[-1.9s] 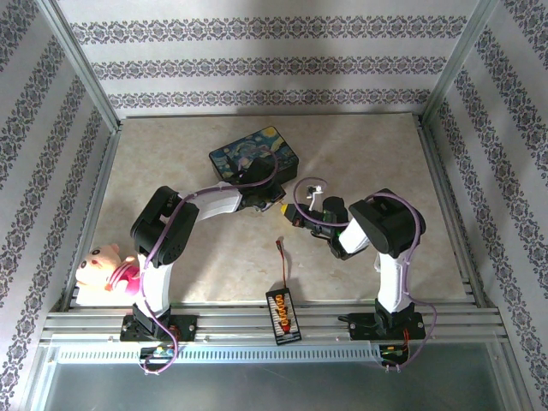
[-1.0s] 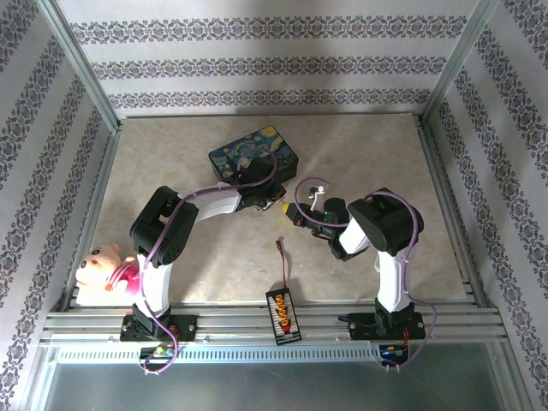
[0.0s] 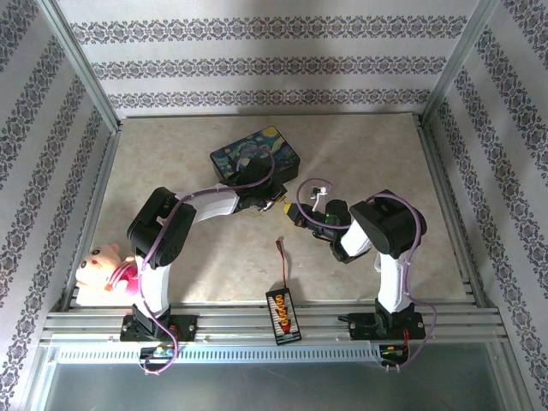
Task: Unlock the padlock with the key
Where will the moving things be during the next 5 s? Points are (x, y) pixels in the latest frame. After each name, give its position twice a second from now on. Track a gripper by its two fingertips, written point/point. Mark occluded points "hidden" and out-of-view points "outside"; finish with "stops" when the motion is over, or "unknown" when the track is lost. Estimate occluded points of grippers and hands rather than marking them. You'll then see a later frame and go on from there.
robot's right gripper: (287, 206)/(287, 206) (288, 205)/(288, 205) (287, 205)/(287, 205) (286, 206)/(286, 206) (285, 206)/(285, 206) (293, 207)/(293, 207) (295, 213)/(295, 213) (286, 218)/(286, 218) stops

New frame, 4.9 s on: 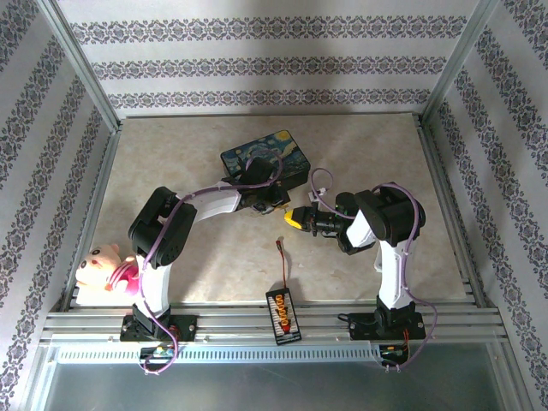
Starry Night tin box: (265, 163) (265, 163) (265, 163) (265, 163) (265, 163) (264, 162) (262, 159) (259, 154) (259, 153) stops
small brass padlock: (279, 199) (279, 199) (280, 199) (280, 199) (282, 198) (284, 197) (286, 190) (285, 184) (284, 182) (284, 182) (283, 177)
small key with ring: (285, 210) (285, 210) (287, 209) (288, 209) (290, 207) (292, 204) (294, 198) (293, 191) (293, 190) (294, 189) (292, 184)
robot's left gripper: (281, 206)/(286, 203) (282, 206)/(287, 203) (282, 206)/(287, 203) (284, 204)/(289, 201) (285, 204)/(289, 201) (288, 202)/(288, 202) (289, 195)/(289, 195) (287, 190)/(287, 190) (286, 187)/(287, 187) (287, 186)/(287, 185) (286, 182)/(286, 182)
robot's right gripper: (285, 216)/(285, 216) (285, 216)/(285, 216) (286, 215)/(286, 215) (288, 214)/(288, 214) (291, 212)/(291, 212) (292, 211)/(292, 211) (293, 202)/(293, 202) (294, 194)/(294, 194) (295, 193)/(295, 193) (295, 192)/(295, 192) (295, 187)/(295, 187)

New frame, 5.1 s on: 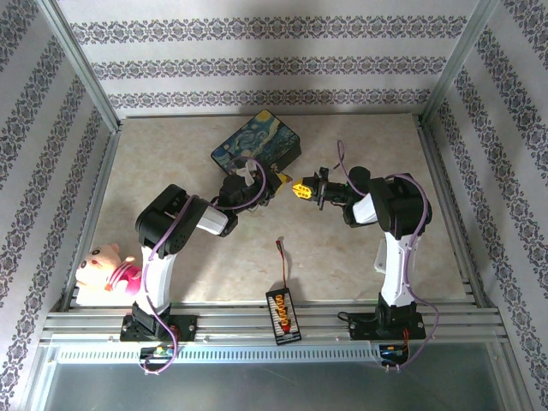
Starry Night tin box: (256, 149) (257, 149) (258, 148) (258, 147) (256, 146) (256, 145) (259, 146) (263, 148) (274, 155) (281, 159) (281, 159)
small brass padlock: (283, 176) (283, 176) (283, 176) (283, 175) (282, 173) (281, 172) (283, 173) (285, 176) (289, 185) (292, 190) (291, 191)
small key with ring: (292, 183) (293, 183) (294, 182) (294, 181) (292, 179) (291, 178) (292, 179) (294, 182) (297, 192) (299, 199) (297, 201)
robot's left gripper: (285, 181)/(285, 181) (284, 178)/(284, 178) (284, 177)/(284, 177) (286, 180)/(286, 180) (285, 178)/(285, 178) (284, 176)/(284, 176) (285, 177)/(285, 177) (288, 180)/(288, 180) (292, 190)/(292, 190) (292, 195)/(292, 195) (292, 197)/(292, 197)
robot's right gripper: (293, 186)/(293, 186) (289, 182)/(289, 182) (290, 181)/(290, 181) (298, 182)/(298, 182) (295, 179)/(295, 179) (291, 176)/(291, 176) (291, 176)/(291, 176) (298, 180)/(296, 190) (316, 191)/(315, 201) (320, 198)/(324, 202) (311, 208)/(316, 207)

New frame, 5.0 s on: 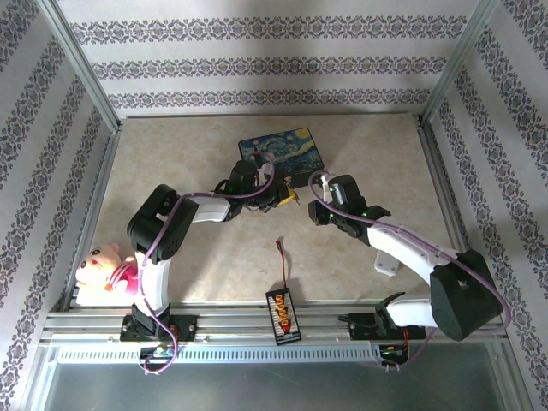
robot's right gripper: (311, 208)/(316, 207) (305, 209)/(310, 207) (298, 211)/(303, 208) (295, 209)/(303, 205) (297, 204)/(300, 203) (296, 203)/(297, 203) (298, 201)/(305, 198) (297, 204)/(303, 201) (295, 202)/(301, 199) (296, 200)/(299, 199) (298, 199)/(298, 199)

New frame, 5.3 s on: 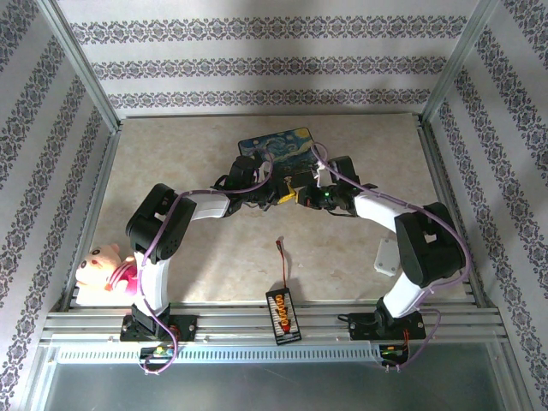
Starry Night tin box: (281, 159) (278, 159) (275, 158) (271, 156) (266, 153) (260, 152) (254, 150) stops
small brass padlock: (290, 189) (290, 189) (288, 188) (287, 186) (286, 184) (281, 184) (276, 184) stops
small key with ring: (296, 199) (296, 198) (294, 196) (294, 194) (293, 192) (288, 191) (283, 189) stops
robot's left gripper: (292, 196)/(292, 196) (291, 195)/(291, 195) (290, 194)/(290, 194) (288, 194)/(289, 192) (287, 202)/(295, 192) (268, 219)/(284, 206) (269, 187)/(284, 173) (259, 187)/(275, 173) (252, 182)/(274, 168) (203, 173)/(227, 159) (203, 175)/(227, 162)
robot's right gripper: (298, 198)/(298, 198) (296, 197)/(296, 197) (296, 196)/(296, 196) (295, 194)/(295, 194) (299, 191)/(299, 191) (295, 183)/(295, 183) (288, 178)/(288, 178) (288, 182)/(288, 182) (284, 174)/(289, 176) (278, 172)/(285, 173) (277, 177)/(284, 177)

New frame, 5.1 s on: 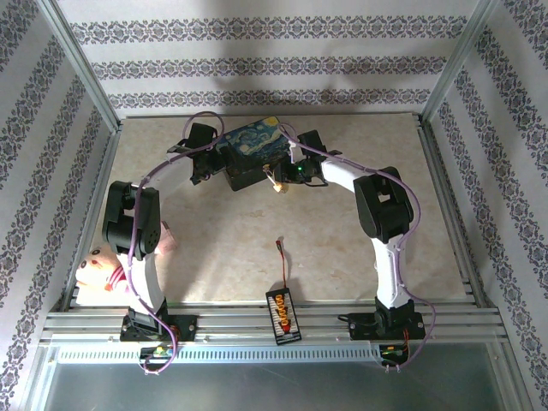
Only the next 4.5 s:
Starry Night tin box: (254, 152) (254, 152) (254, 151) (254, 151) (255, 150) (264, 156) (268, 159) stops
small brass padlock: (275, 183) (274, 183) (271, 185) (270, 185) (272, 183) (280, 190) (283, 194) (283, 192) (286, 189) (288, 187)
small key with ring: (283, 188) (283, 189) (274, 194) (271, 194) (273, 192) (279, 201) (280, 205) (280, 202) (282, 199) (284, 196)
robot's left gripper: (203, 175)/(228, 162) (205, 175)/(229, 162) (206, 175)/(230, 162) (207, 175)/(230, 162) (207, 176)/(231, 162) (215, 180)/(239, 167) (220, 184)/(244, 172) (221, 184)/(244, 172) (226, 183)/(245, 173) (230, 180)/(245, 172)
robot's right gripper: (276, 177)/(283, 178) (271, 179)/(278, 179) (273, 180)/(273, 180) (272, 179)/(272, 179) (273, 178)/(273, 178) (282, 185)/(282, 185) (285, 189)/(285, 189) (287, 186)/(287, 186) (290, 183)/(290, 183) (292, 180)/(292, 180)

